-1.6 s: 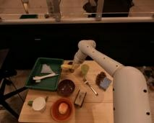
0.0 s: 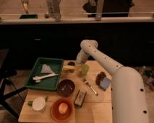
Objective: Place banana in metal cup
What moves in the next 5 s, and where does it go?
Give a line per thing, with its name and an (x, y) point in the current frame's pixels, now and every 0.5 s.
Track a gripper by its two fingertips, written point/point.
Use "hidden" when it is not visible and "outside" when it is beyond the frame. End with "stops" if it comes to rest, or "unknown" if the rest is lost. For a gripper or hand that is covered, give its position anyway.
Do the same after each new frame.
yellow banana: (69, 67) (68, 67) (68, 66) (67, 64) (67, 63) (68, 63) (69, 62) (69, 62) (69, 63) stops
robot's right gripper: (75, 69)/(75, 67) (75, 68)/(75, 68) (74, 67)/(74, 66) (73, 65)/(73, 64) (73, 63)/(73, 62) (76, 62)/(76, 61) (75, 63)/(75, 62) (76, 65)/(76, 63) (75, 64)/(75, 63) (75, 67)/(75, 64) (75, 65)/(75, 64)

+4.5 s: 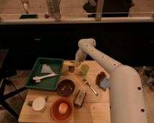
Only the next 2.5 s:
robot's right gripper: (75, 67)/(75, 64) (75, 65)/(75, 64) (75, 65)/(75, 64) (75, 65)/(75, 63) (76, 69)/(76, 59) (76, 70)/(76, 58)

